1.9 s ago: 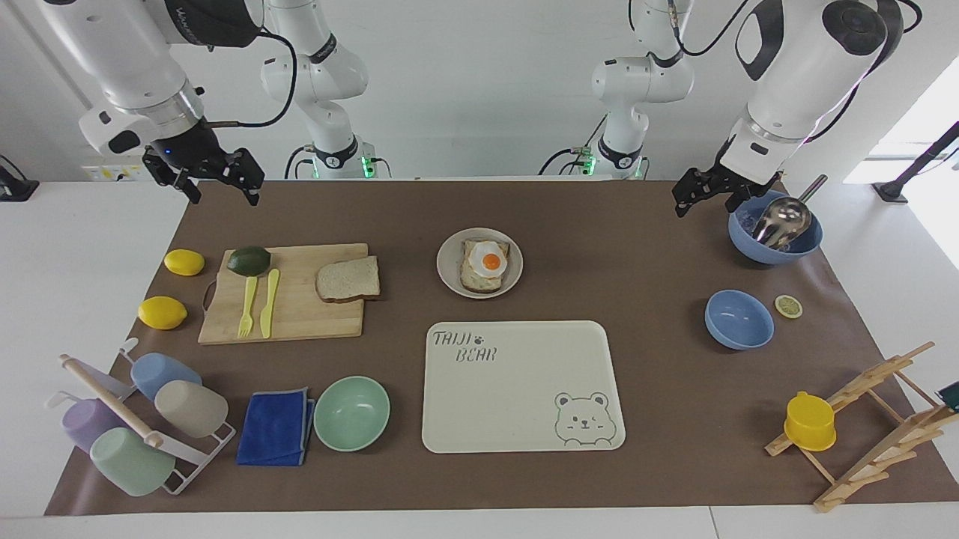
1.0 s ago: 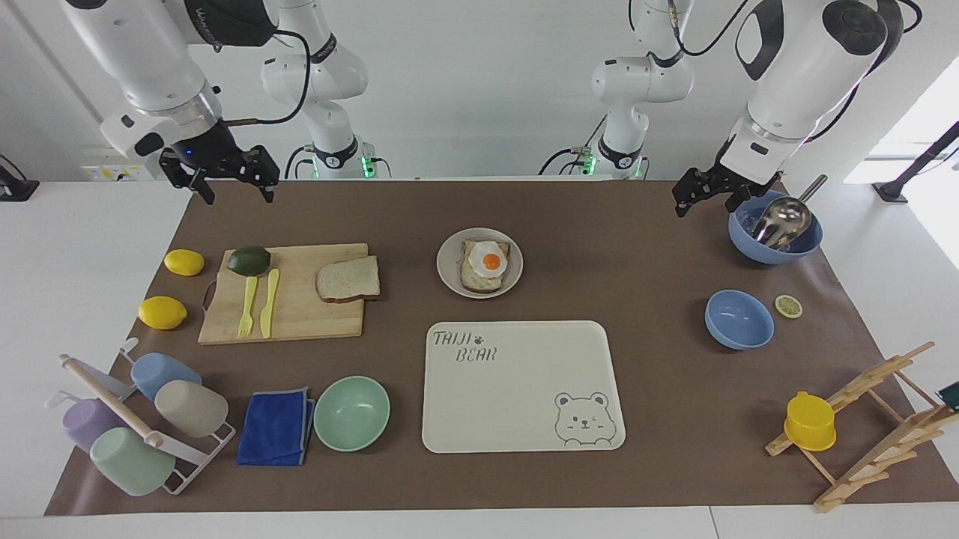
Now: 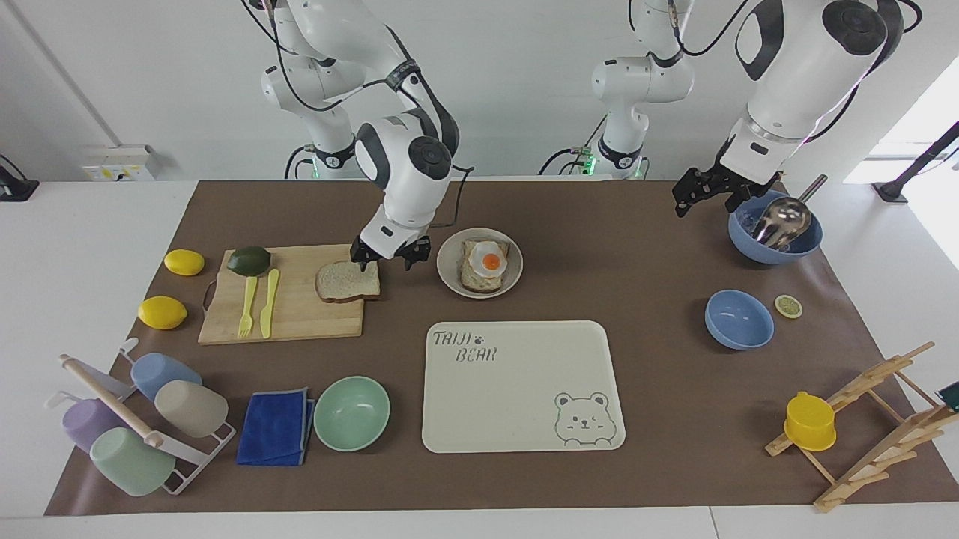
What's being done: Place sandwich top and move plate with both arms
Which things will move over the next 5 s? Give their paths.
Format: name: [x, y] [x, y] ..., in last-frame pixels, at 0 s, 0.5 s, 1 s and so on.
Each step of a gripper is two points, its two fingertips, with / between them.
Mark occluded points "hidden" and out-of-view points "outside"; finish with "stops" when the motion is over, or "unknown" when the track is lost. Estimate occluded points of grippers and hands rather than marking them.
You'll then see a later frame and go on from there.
plain bread slice: [348, 279] [348, 279] [348, 279] [350, 279] [383, 272] [449, 257] [473, 249] [481, 249] stops
robot's right gripper: [363, 268]/[404, 268] [354, 274]/[392, 275] [357, 277]/[385, 277] [363, 273]/[378, 274] [382, 264]/[386, 264] [461, 240]/[464, 240] [493, 236]/[495, 236] [502, 235]/[504, 235] [499, 243]/[525, 245] [404, 255]/[449, 260] [280, 211]/[332, 213]

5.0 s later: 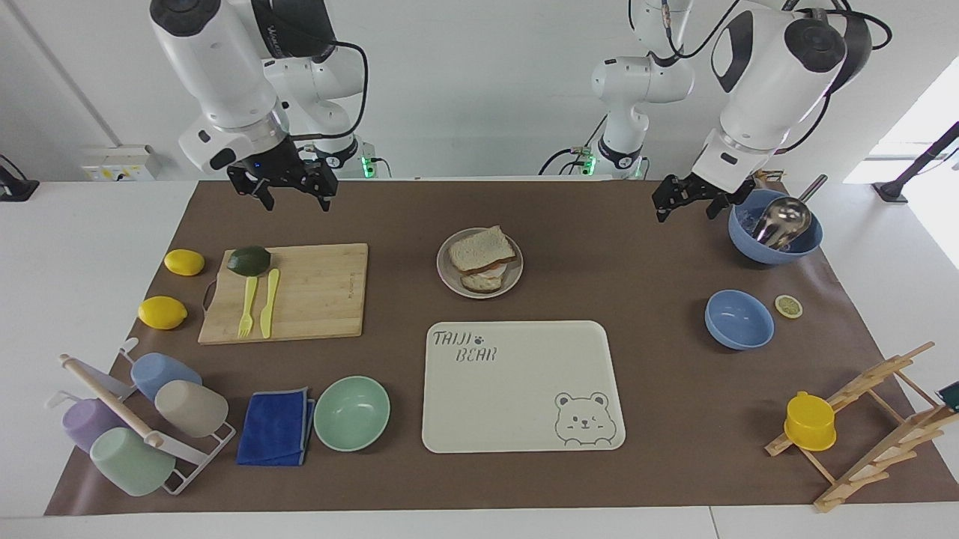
plain bread slice: [481, 250] [481, 250] [481, 250] [480, 250] [477, 249] [477, 249] [477, 249] [477, 249] [477, 251] [490, 259] [508, 275]
round beige plate: [479, 264] [479, 264] [479, 264] [479, 264] [479, 264] [479, 264] [479, 264] [479, 264] [482, 266] [497, 274] [516, 290]
bread slice with fried egg: [484, 265] [484, 265] [484, 265] [484, 265] [484, 265] [484, 265] [484, 265] [484, 265] [487, 269] [502, 278] [522, 295]
robot's left gripper: [661, 219]/[707, 215] [613, 231]/[655, 232] [543, 252]/[581, 252] [520, 261]/[553, 261] [512, 260]/[538, 260] [516, 261]/[533, 262] [517, 261]/[528, 261] [518, 259]/[520, 260] [519, 260]/[520, 260] [546, 262]/[547, 262] [564, 283]/[566, 283]
robot's right gripper: [274, 207]/[325, 208] [244, 201]/[295, 202] [208, 198]/[262, 197] [191, 199]/[245, 196] stops

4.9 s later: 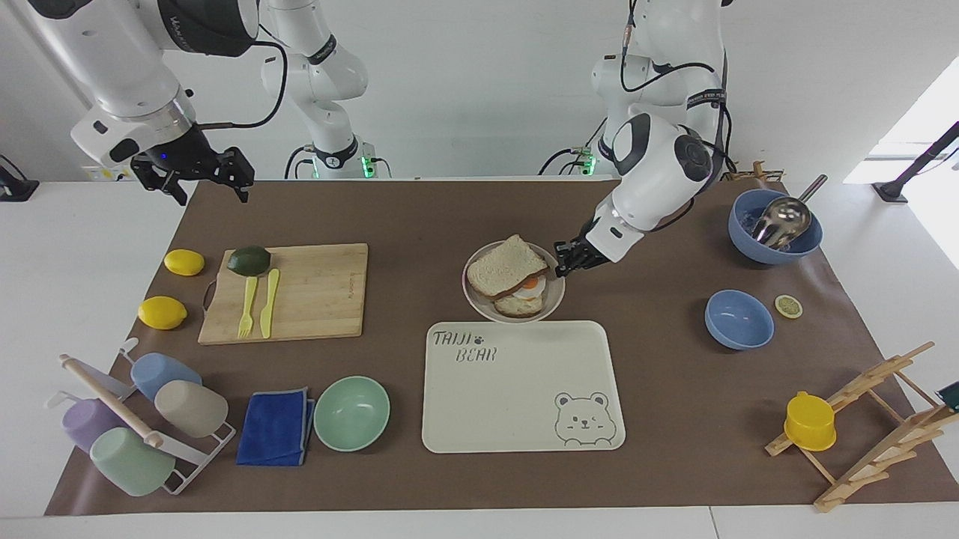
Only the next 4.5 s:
plain bread slice: [506, 266] [515, 317] [523, 359] stops
round beige plate: [514, 281] [524, 333] [532, 374] stops
bread slice with fried egg: [520, 286] [531, 337] [540, 378] stops
robot's left gripper: [561, 275]/[562, 276] [571, 336]/[572, 336] [576, 358]/[577, 358] [577, 361]/[578, 361] [580, 366]/[605, 363] [661, 325]/[699, 320] [702, 245]/[747, 239] [683, 212]/[728, 207] [675, 211]/[720, 206] [679, 202]/[725, 197]

